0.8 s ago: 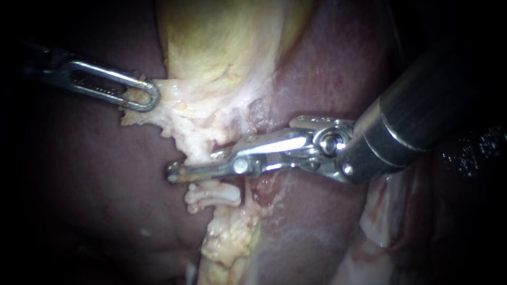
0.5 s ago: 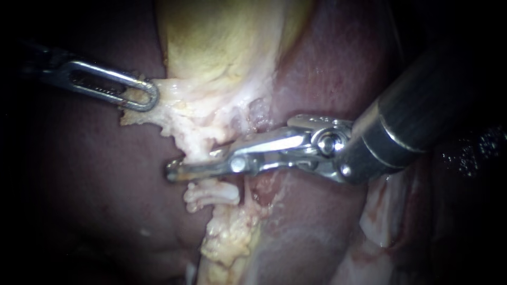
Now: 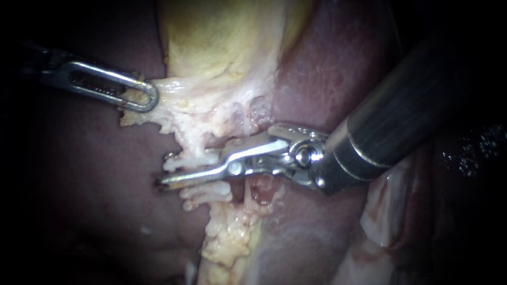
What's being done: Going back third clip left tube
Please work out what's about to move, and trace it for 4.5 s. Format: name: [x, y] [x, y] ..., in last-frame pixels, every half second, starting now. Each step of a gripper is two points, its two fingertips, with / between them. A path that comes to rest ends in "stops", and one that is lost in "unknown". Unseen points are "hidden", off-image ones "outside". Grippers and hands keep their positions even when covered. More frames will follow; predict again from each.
white surgical clip: [191, 161] [198, 143] [202, 150] [207, 156] [202, 160] [200, 159] [199, 158] [199, 158] [207, 159] [224, 161]
left gripper: [158, 100]/[153, 105] [158, 101]/[153, 106] [157, 101]/[153, 106] [157, 101]/[152, 106] [156, 101]/[151, 106] [156, 101]/[151, 106] [156, 101]/[151, 106] [155, 101]/[151, 106] [165, 105]/[161, 110] [184, 111]/[180, 116]
right gripper: [158, 185]/[166, 161] [169, 165]/[175, 137] [183, 165]/[193, 137] [197, 165]/[211, 137] [201, 167]/[213, 137] [223, 167]/[228, 131] [259, 173]/[256, 128] [299, 183]/[293, 130] [309, 184]/[303, 130] [311, 184]/[304, 131]

